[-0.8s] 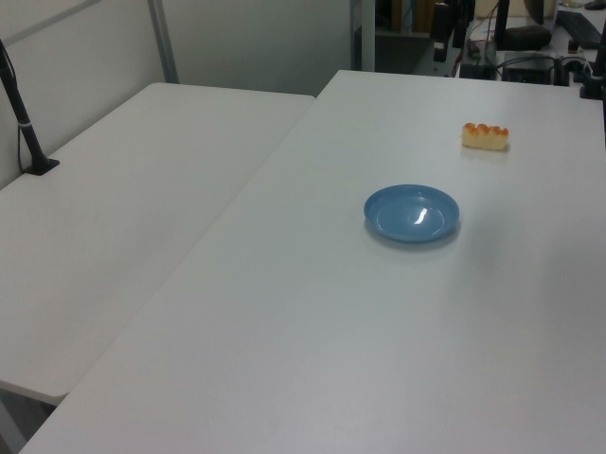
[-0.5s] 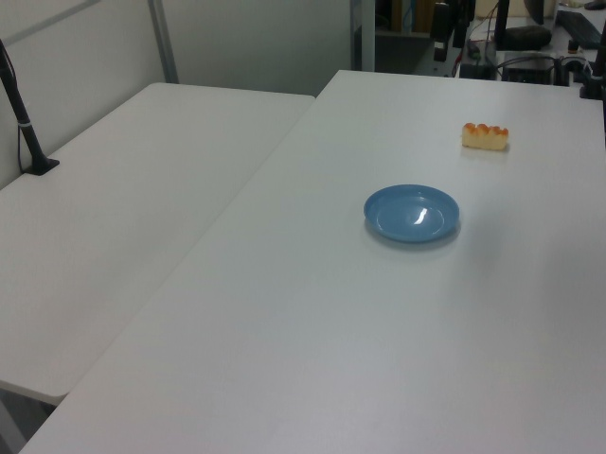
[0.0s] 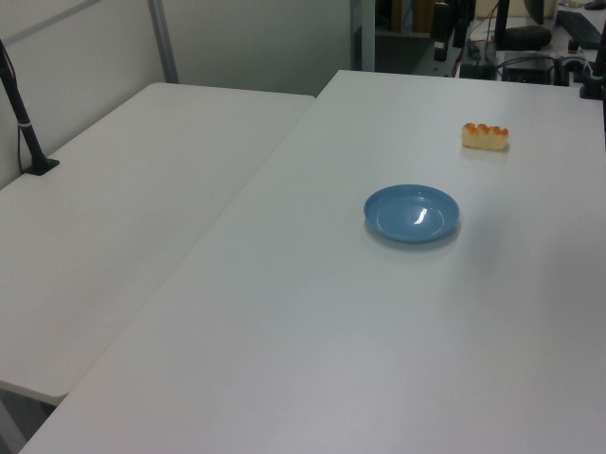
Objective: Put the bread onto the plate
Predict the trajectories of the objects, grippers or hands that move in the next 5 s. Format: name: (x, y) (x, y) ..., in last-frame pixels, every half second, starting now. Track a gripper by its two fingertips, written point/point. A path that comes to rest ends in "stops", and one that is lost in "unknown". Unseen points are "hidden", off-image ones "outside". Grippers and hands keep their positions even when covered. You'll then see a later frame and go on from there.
bread with orange top: (485, 137) (485, 137) (485, 137) (485, 137) (485, 137) (485, 137) (483, 139) (468, 122) (435, 151) (417, 188) (413, 205)
gripper: (458, 49)/(441, 62) (467, 47)/(450, 63) (492, 31)/(487, 51) (513, 41)/(515, 57) (499, 85)/(495, 103) (493, 114)/(485, 130) (481, 131)/(472, 145) (463, 124)/(459, 129) (426, 147)/(421, 152) (413, 184)/(406, 191) (409, 203)/(396, 216)

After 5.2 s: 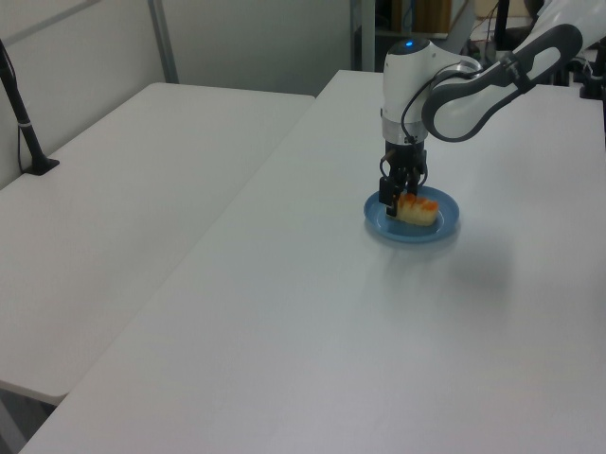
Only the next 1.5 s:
gripper: (411, 198)/(393, 216) (415, 160)/(391, 180) (451, 77)/(422, 95) (482, 36)/(459, 52)

